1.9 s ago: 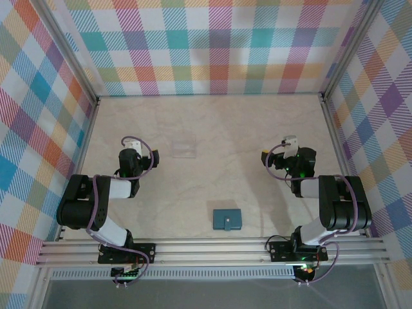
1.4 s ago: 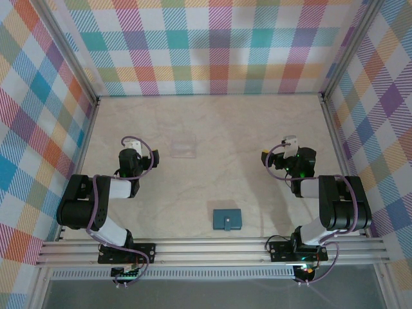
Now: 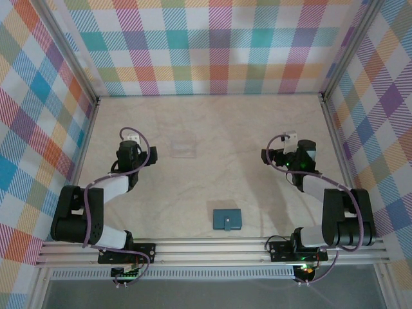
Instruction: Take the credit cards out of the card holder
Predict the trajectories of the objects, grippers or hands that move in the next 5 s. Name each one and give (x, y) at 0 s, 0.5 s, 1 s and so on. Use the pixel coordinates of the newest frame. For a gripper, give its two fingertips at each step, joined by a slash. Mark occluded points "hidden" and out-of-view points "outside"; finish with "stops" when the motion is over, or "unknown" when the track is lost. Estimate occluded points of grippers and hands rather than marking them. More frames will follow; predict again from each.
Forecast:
clear plastic tray: (183, 146) (183, 146) (183, 146) (183, 146) (183, 146) (183, 146) (183, 146) (183, 146) (183, 146) (188, 147) (194, 147)
robot's left gripper: (132, 149)/(154, 148) (130, 146)/(152, 142) (140, 148)/(160, 144) (155, 145)/(172, 142) (164, 148)/(174, 147) (171, 144)/(177, 144) (175, 134)/(179, 134) (174, 135)/(178, 134) (173, 133)/(177, 133) (175, 138)/(177, 138) (181, 141)/(182, 141)
robot's right gripper: (265, 147)/(285, 143) (260, 141)/(280, 137) (248, 139)/(265, 138) (232, 141)/(247, 141) (227, 143)/(242, 143) (227, 144)/(242, 144) (227, 143)/(242, 143) stops

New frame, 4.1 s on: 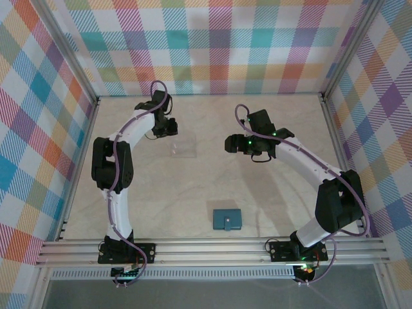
clear plastic tray: (183, 146) (189, 147) (195, 148) (201, 149) (205, 150) (210, 152) stops
teal card holder: (227, 220) (227, 220) (227, 220) (227, 220) (227, 220) (227, 220) (227, 220) (225, 218) (222, 216) (219, 214) (211, 208)
robot's left gripper: (173, 133)/(177, 133) (175, 138)/(177, 138) (186, 143)/(186, 143) (201, 142)/(202, 142) (200, 146)/(203, 146) (198, 143)/(203, 143) (193, 158)/(198, 158) (198, 181)/(203, 182) (205, 194)/(210, 195) (200, 192)/(206, 192) (183, 191)/(188, 190)
robot's right gripper: (228, 144)/(243, 144) (228, 144)/(243, 144) (229, 141)/(245, 141) (231, 142)/(247, 142) (232, 144)/(248, 143) (236, 149)/(252, 149) (235, 184)/(248, 184) (234, 204)/(246, 203) (231, 218)/(242, 218) (228, 211)/(229, 210) (212, 195)/(214, 194)

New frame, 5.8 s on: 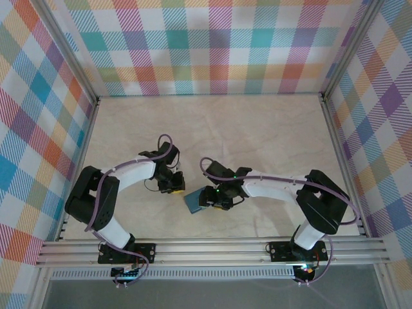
robot's left gripper: (183, 190)/(185, 190) (187, 195)/(189, 194) (189, 208)/(192, 208) (192, 198)/(192, 198) (195, 193)/(195, 193) stops
robot's right gripper: (201, 202)/(213, 203) (198, 200)/(210, 202) (195, 184)/(206, 186) (201, 192)/(211, 192) (198, 191)/(210, 191) (198, 194)/(209, 194) (197, 194)/(210, 195) (199, 193)/(209, 193) (200, 193)/(212, 193) (204, 191)/(210, 191) (210, 191)/(220, 190)

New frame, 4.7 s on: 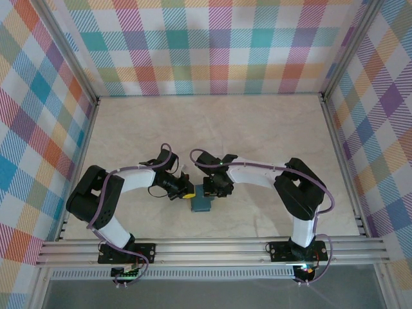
robot's left gripper: (196, 194)/(196, 194) (196, 194)/(196, 194) (196, 194)/(196, 194) (191, 193)/(194, 192) (190, 191)/(200, 189) (190, 193)/(203, 190) (190, 193)/(203, 191) (190, 192)/(198, 191) (187, 193)/(189, 193) (180, 195)/(185, 195) (178, 199)/(182, 199)
robot's right gripper: (208, 191)/(216, 191) (212, 189)/(220, 189) (214, 191)/(219, 191) (214, 190)/(216, 190) (208, 187)/(209, 187) (206, 185)/(207, 185) (206, 184)/(207, 184) (207, 185)/(208, 185) (208, 185)/(208, 185) (210, 185)/(210, 185) (212, 185)/(212, 185)

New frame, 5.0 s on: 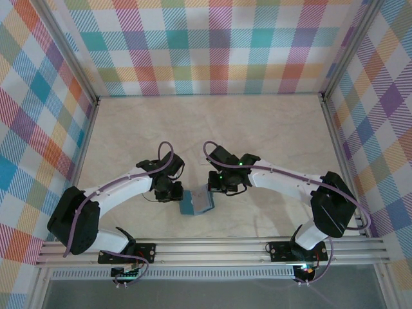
teal card holder: (197, 201) (198, 203) (199, 205) (200, 206) (202, 205) (204, 205) (204, 205) (205, 205) (205, 205) (202, 206) (199, 207)
pale pink credit card: (200, 199) (202, 202) (204, 204) stops
robot's left gripper: (178, 199)/(182, 199) (177, 202)/(181, 202) (177, 204)/(181, 204) (175, 203)/(181, 203) (176, 192)/(182, 192) (176, 189)/(183, 188) (185, 186)/(190, 185) (190, 187)/(194, 187) (206, 188)/(209, 188) (198, 200)/(201, 199) (195, 202)/(199, 201)
robot's right gripper: (212, 185)/(212, 185) (220, 197)/(221, 197) (216, 199)/(221, 199) (215, 198)/(223, 198) (215, 193)/(225, 193) (213, 188)/(224, 188) (208, 188)/(219, 188) (205, 194)/(214, 194) (208, 200)/(217, 201) (210, 204)/(219, 204) (212, 204)/(219, 204)

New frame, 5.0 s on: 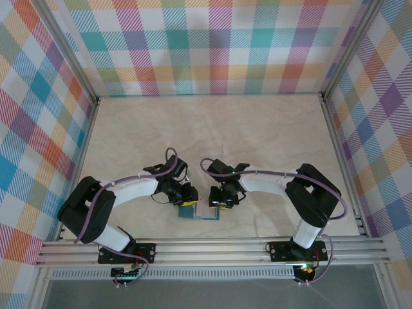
pale pink credit card: (205, 205) (205, 205) (205, 205) (203, 205) (203, 205) (203, 205) (203, 205) (201, 204) (193, 199) (188, 190) (196, 166)
robot's left gripper: (195, 202)/(199, 201) (199, 203)/(203, 201) (201, 203)/(202, 203) (195, 203)/(196, 203) (197, 202)/(199, 202) (197, 204)/(200, 203) (198, 204)/(200, 203) (196, 203)/(197, 203) (187, 200)/(187, 200) (187, 187)/(187, 187) (195, 165)/(195, 165)
robot's right gripper: (212, 204)/(219, 204) (213, 204)/(218, 204) (213, 203)/(220, 204) (213, 203)/(220, 203) (212, 204)/(218, 204) (210, 204)/(218, 205) (208, 205)/(218, 205) (208, 205)/(218, 205) (210, 204)/(220, 203) (211, 190)/(221, 190) (228, 175)/(237, 176)

